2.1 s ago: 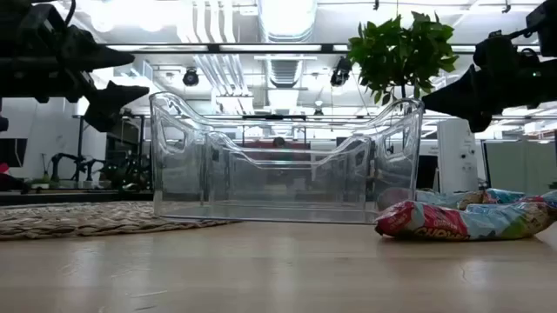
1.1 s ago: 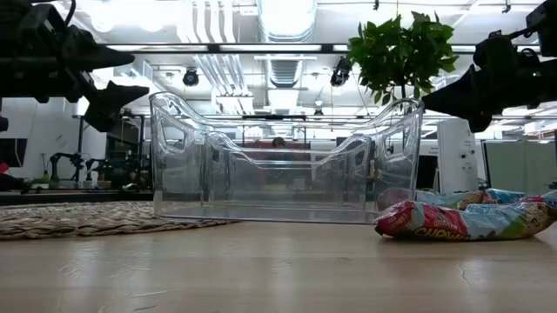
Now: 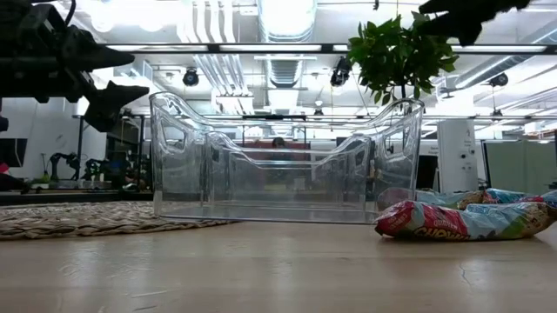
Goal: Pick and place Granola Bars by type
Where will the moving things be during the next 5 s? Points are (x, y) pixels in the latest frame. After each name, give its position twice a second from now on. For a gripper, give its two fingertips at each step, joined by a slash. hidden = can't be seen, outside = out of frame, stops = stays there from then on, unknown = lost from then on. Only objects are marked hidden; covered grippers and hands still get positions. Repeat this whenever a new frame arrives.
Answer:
red and blue granola bar: (440, 202) (440, 202) (440, 202) (440, 202) (442, 202) (448, 200) (460, 170) (456, 91) (406, 51) (351, 89) (332, 119)
right gripper: (419, 9)/(415, 30) (427, 61)/(423, 73) (435, 112)/(431, 116) (442, 163)/(438, 160) (448, 204)/(439, 196) (456, 217)/(446, 209) (462, 185)/(457, 179) (462, 102)/(456, 98) (411, 61)/(406, 58) (354, 99)/(348, 95) (335, 126)/(329, 124)

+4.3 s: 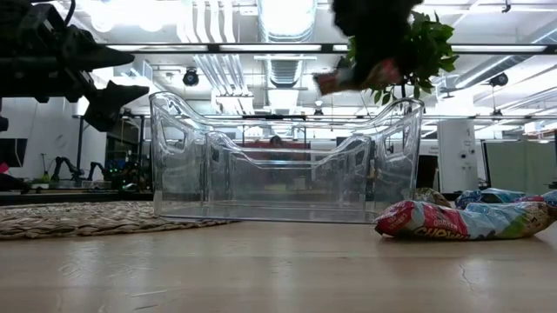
red and blue granola bar: (359, 76) (339, 107) (320, 137) (301, 167) (306, 178) (311, 188) (312, 193) stops
right gripper: (361, 88)/(356, 83) (342, 115)/(337, 112) (323, 143)/(317, 141) (305, 170)/(298, 170) (310, 179)/(302, 179) (316, 189)/(306, 189) (317, 174)/(306, 174) (305, 141)/(292, 143) (292, 90)/(281, 91) (320, 69)/(315, 68) (424, 80)/(419, 78)

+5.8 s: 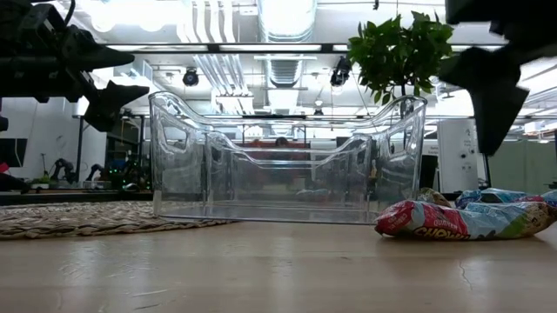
red and blue granola bar: (466, 221) (466, 221) (464, 220) (489, 143) (464, 58) (372, 29) (325, 64) (299, 101) (273, 139) (286, 165) (296, 178)
right gripper: (555, 165)/(487, 156) (547, 229)/(464, 201) (531, 239)/(485, 221) (542, 161)/(512, 150) (500, 71)/(478, 64) (388, 38)/(371, 33) (327, 72)/(311, 68) (301, 106)/(289, 103) (275, 139)/(267, 138) (290, 165)/(283, 165) (300, 179)/(292, 179)

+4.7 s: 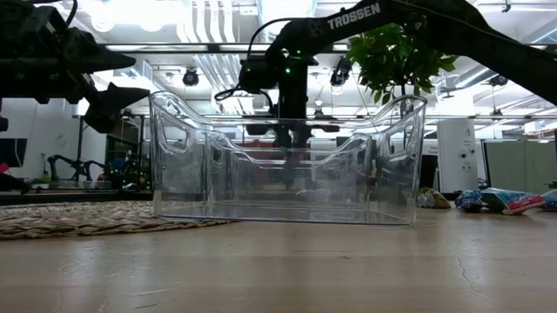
red and blue granola bar: (290, 171) (299, 183) (298, 187) (298, 189) stops
right gripper: (293, 172)/(285, 172) (305, 184)/(297, 184) (308, 187)/(298, 186) (302, 155)/(288, 153) (295, 123)/(278, 121) (301, 103)/(290, 97) (307, 83)/(302, 73) (426, 80)/(419, 74) (555, 83)/(534, 83) outside outside

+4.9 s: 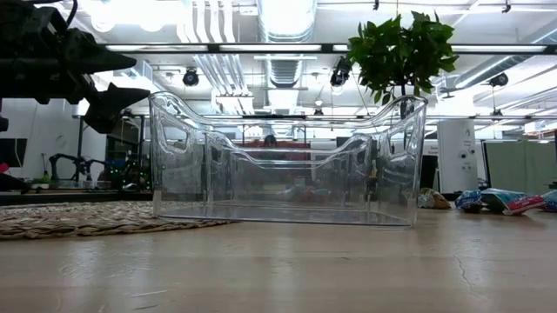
red and blue granola bar: hidden hidden hidden hidden hidden hidden hidden (492, 6) (357, 22) (291, 76) (283, 120)
right gripper: outside outside outside outside outside outside outside outside (343, 28)/(324, 26) (293, 81)/(284, 77) (284, 124)/(278, 120)

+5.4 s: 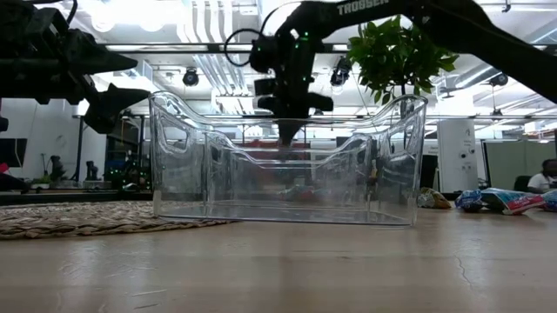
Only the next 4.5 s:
red and blue granola bar: (285, 150) (278, 170) (281, 178) (284, 186) (287, 191) stops
right gripper: (286, 154)/(282, 151) (278, 171)/(275, 169) (281, 178)/(278, 175) (284, 184)/(281, 181) (290, 188)/(285, 183) (288, 148)/(279, 146) (283, 103)/(266, 103) (323, 92)/(294, 93) (374, 88)/(332, 90) (465, 111)/(415, 116)

